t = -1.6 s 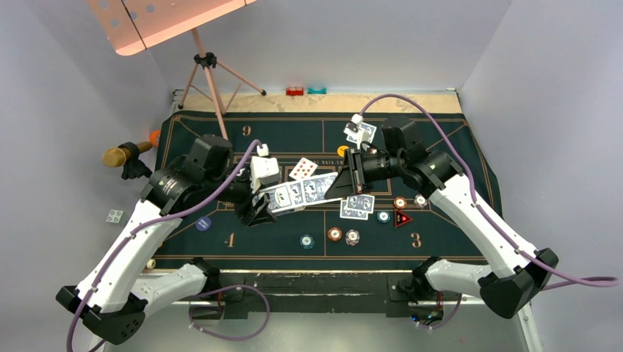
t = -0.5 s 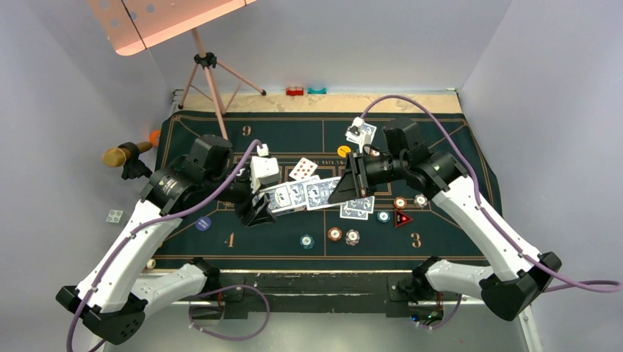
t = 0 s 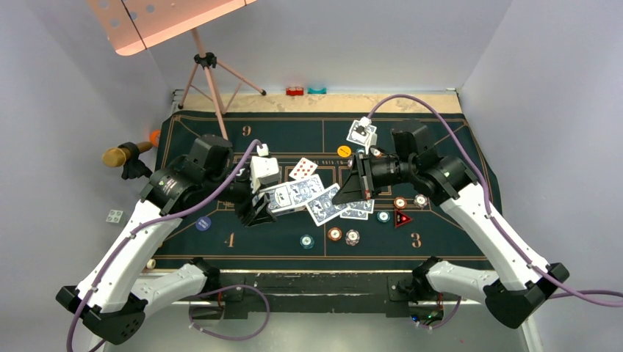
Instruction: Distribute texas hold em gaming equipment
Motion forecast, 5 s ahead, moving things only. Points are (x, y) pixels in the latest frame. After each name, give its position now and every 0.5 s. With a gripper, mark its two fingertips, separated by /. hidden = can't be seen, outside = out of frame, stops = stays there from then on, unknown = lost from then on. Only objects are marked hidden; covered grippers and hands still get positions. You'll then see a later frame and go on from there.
boxed deck of blue-backed cards: (285, 197) (282, 200) (279, 202) (277, 206) stops
ace of spades card: (327, 204) (334, 167) (342, 129) hidden hidden (325, 153) hidden hidden hidden (318, 171) (318, 171)
robot's right gripper: (333, 200)/(333, 200) (335, 184)/(335, 184) (342, 126)/(342, 126) (336, 120)/(336, 120) (323, 137)/(323, 137) (324, 154)/(324, 154) (316, 169)/(317, 169) (309, 175)/(313, 171) (303, 183)/(312, 176) (298, 153)/(316, 147) (312, 151)/(328, 150)

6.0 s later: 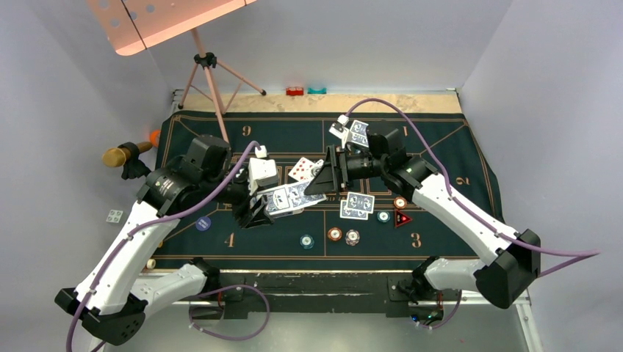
red face card with blue back: (307, 193) (309, 192) (311, 191) (317, 182) (326, 152) (338, 139) (336, 146) (333, 153) (331, 159) hidden hidden
robot's right gripper: (305, 191)/(312, 192) (310, 188)/(313, 188) (316, 185)/(317, 185) (323, 177)/(323, 177) (334, 146)/(334, 146) (337, 136)/(337, 136) (320, 140)/(320, 140) (334, 152)/(334, 152) (330, 162)/(330, 162) (328, 174)/(328, 174) (321, 177)/(328, 173)

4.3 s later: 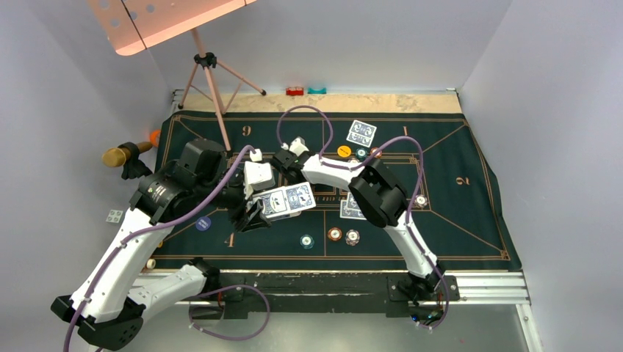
blue-backed playing card: (298, 197) (298, 197) (298, 197) (297, 197) (298, 197) (300, 193) (301, 193) (303, 189) (307, 184) (311, 177) (320, 167)
robot's right gripper: (329, 173)/(329, 173) (326, 176)/(329, 173) (313, 180)/(324, 173) (315, 125)/(343, 124) (311, 159)/(328, 161) (301, 188)/(313, 188) (298, 193)/(308, 194) (304, 189)/(309, 190) (311, 184)/(313, 185) (319, 176)/(321, 176) (327, 169)/(327, 169)

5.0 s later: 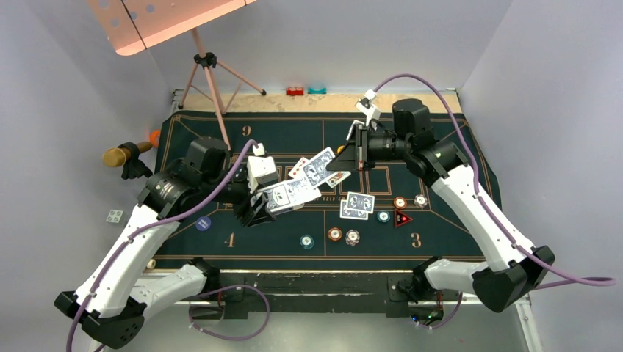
blue-backed playing card: (320, 167) (323, 141) (319, 169) hidden hidden hidden hidden hidden hidden hidden hidden
blue-backed playing card: (303, 190) (303, 191) (303, 191) (303, 192) (303, 192) (303, 192) (303, 192) (303, 192) (303, 192) (305, 193) (315, 192)
robot's right gripper: (327, 167)/(328, 167) (332, 140)/(332, 140) (321, 174)/(321, 174) (311, 184)/(311, 184) (308, 187)/(316, 191) (312, 178)/(332, 184) (321, 151)/(335, 158) (297, 178)/(309, 179) (292, 188)/(304, 189) (300, 191)/(307, 192) (311, 187)/(316, 188)

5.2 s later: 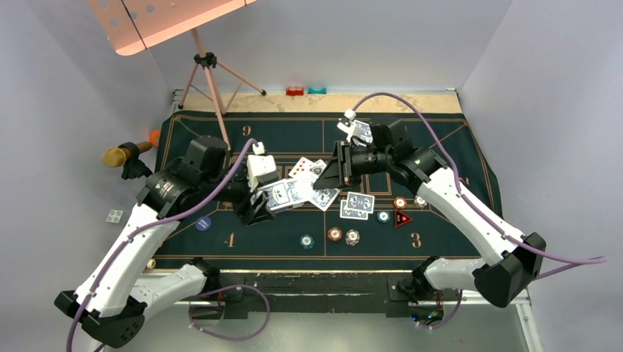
boxed deck of blue-backed cards: (279, 195) (279, 195) (278, 196) (277, 198) (275, 199) (275, 200) (275, 201) (279, 208) (282, 211) (282, 206) (282, 204)
blue-backed playing card: (320, 191) (327, 183) (327, 175) (321, 172) (307, 188) (307, 192) stops
robot's left gripper: (270, 193)/(276, 215) (270, 193)/(276, 215) (270, 193)/(276, 215) (269, 194)/(274, 216) (269, 196)/(274, 218) (269, 197)/(275, 220) (269, 198)/(274, 220) (269, 202)/(274, 224) (270, 211)/(275, 231) (273, 203)/(278, 223) (273, 201)/(279, 222)
robot's right gripper: (314, 186)/(318, 187) (324, 178)/(326, 179) (335, 164)/(335, 164) (317, 166)/(317, 166) (303, 174)/(303, 174) (305, 185)/(306, 186) (306, 185)/(313, 185) (309, 173)/(327, 172) (320, 169)/(340, 169) (321, 194)/(344, 190) (300, 201)/(324, 193)

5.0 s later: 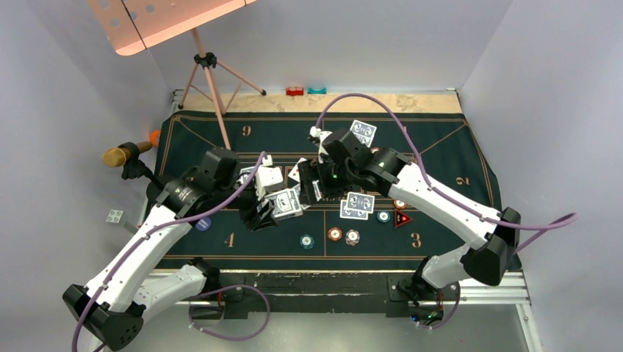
boxed deck of blue-backed cards: (282, 204) (282, 202) (281, 198) (281, 197) (282, 203) (281, 220) (275, 239) stops
robot's left gripper: (273, 201)/(279, 222) (272, 200)/(278, 221) (273, 193)/(279, 214) (272, 193)/(278, 215) (267, 189)/(276, 218) (241, 175)/(259, 201) (227, 169)/(250, 189) (221, 168)/(247, 185) (216, 168)/(242, 183) (204, 161)/(233, 174) (201, 164)/(230, 171)
robot's right gripper: (300, 201)/(323, 193) (313, 181)/(339, 176) (281, 187)/(295, 188) (282, 190)/(283, 190) (281, 191)/(282, 191) (286, 211)/(287, 212) (273, 229)/(275, 229) (274, 233)/(281, 231) (282, 213)/(300, 205) (368, 152)/(394, 153) (413, 152)/(439, 162)

